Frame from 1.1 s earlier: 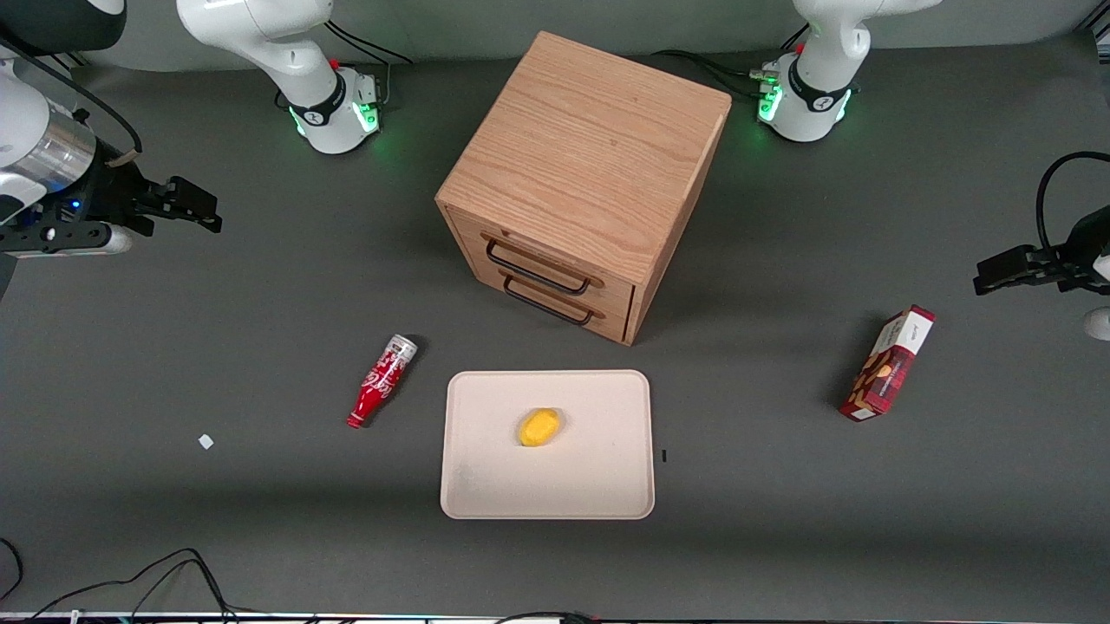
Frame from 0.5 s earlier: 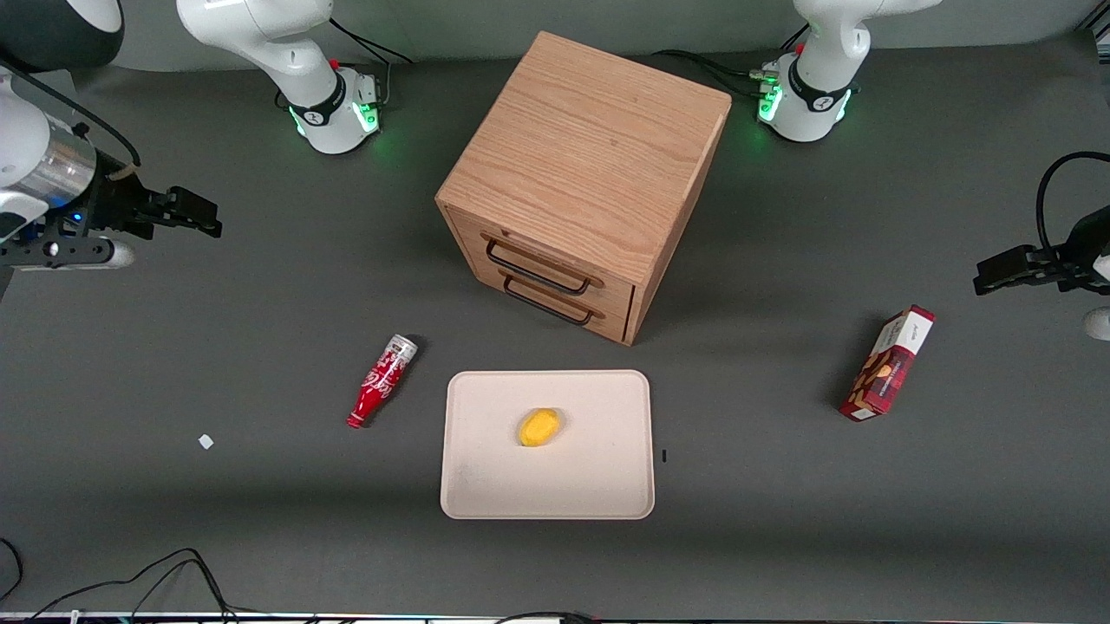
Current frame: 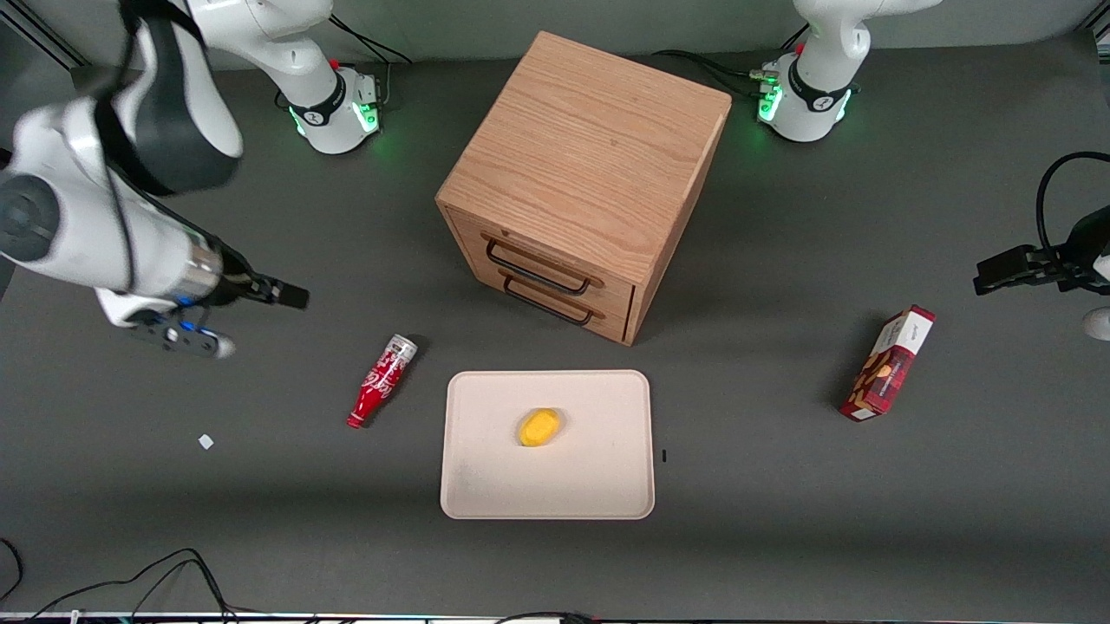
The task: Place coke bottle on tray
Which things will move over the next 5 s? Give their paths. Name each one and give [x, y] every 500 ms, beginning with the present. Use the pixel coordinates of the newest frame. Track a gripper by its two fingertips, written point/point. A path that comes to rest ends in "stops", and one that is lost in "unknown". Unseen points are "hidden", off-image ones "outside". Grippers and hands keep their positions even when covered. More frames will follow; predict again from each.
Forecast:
red coke bottle: [383, 378] [383, 378] [383, 378] [383, 378] [383, 378] [383, 378] [373, 373] [323, 344] [259, 296] [288, 342] [367, 409]
gripper: [250, 287]/[303, 300] [325, 344]/[368, 365] [357, 354]/[395, 375] [368, 359]/[405, 378] [371, 360]/[408, 378] [380, 366]/[401, 376] [379, 367]/[400, 378] [324, 332]/[349, 343] [258, 275]/[289, 286] [275, 315]/[306, 325] [376, 407]/[405, 415]

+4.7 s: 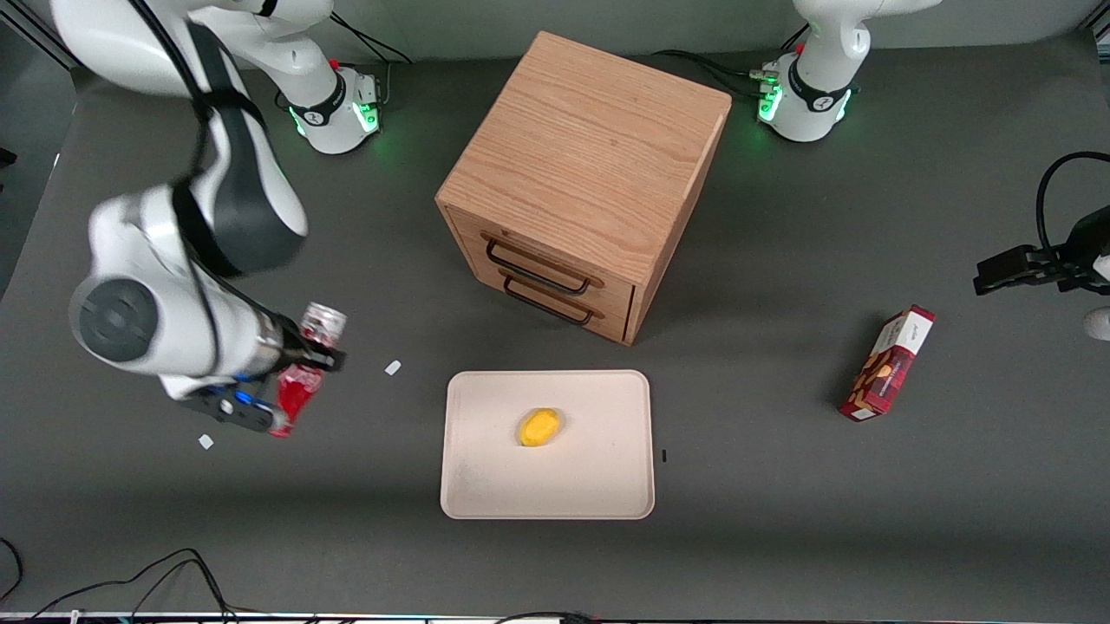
red coke bottle: [307, 367] [399, 431] [436, 442] [460, 444] [464, 444] [468, 445] [475, 445] [484, 444] [494, 444] [504, 444] [505, 444]
gripper: [307, 348]/[337, 358] [399, 421]/[427, 428] [443, 428]/[470, 432] [449, 429]/[475, 427] [451, 433]/[477, 431] [445, 438]/[485, 435] [441, 439]/[488, 435] [438, 439]/[486, 435] [402, 421]/[454, 420] [303, 349]/[358, 347] [206, 257]/[264, 251]

